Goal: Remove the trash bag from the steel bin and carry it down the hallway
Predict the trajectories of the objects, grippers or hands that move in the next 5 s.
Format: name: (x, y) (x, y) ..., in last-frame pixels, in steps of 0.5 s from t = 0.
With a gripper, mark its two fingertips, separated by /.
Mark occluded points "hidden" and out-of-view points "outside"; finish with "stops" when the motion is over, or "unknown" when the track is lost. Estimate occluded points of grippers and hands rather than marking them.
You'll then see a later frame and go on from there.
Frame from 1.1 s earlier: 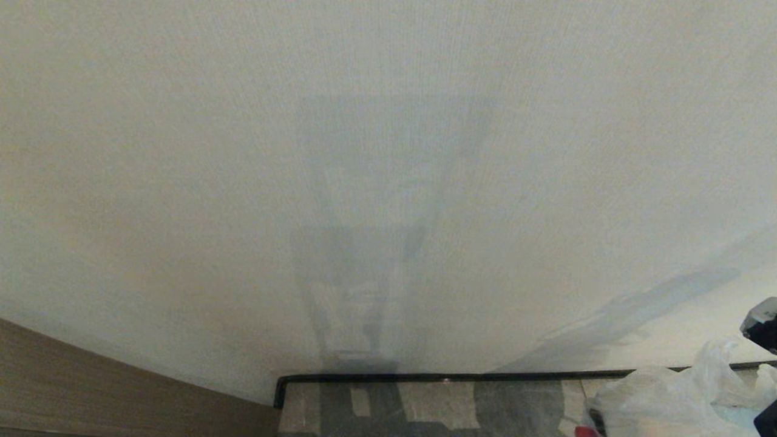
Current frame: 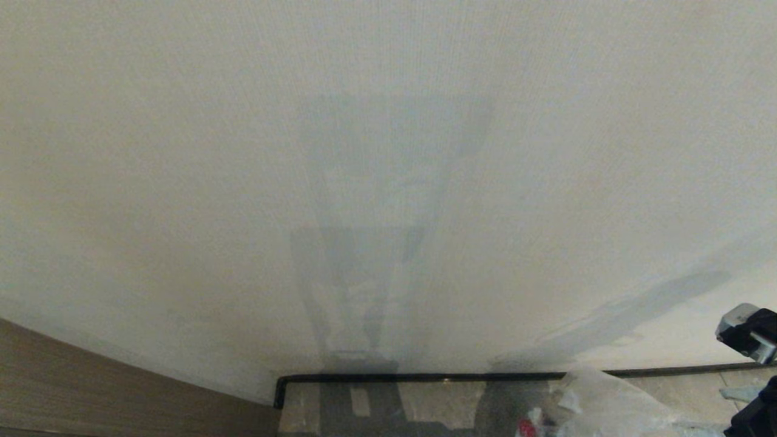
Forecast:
translucent plastic trash bag: (599, 421) (575, 423) (552, 425) (549, 425) (549, 425) (549, 425) (549, 428) (547, 431) (543, 434) stops
robot's right gripper: (674, 424)/(719, 388) (671, 412)/(725, 375) (702, 388)/(737, 368) (753, 420)/(754, 419) outside outside stops

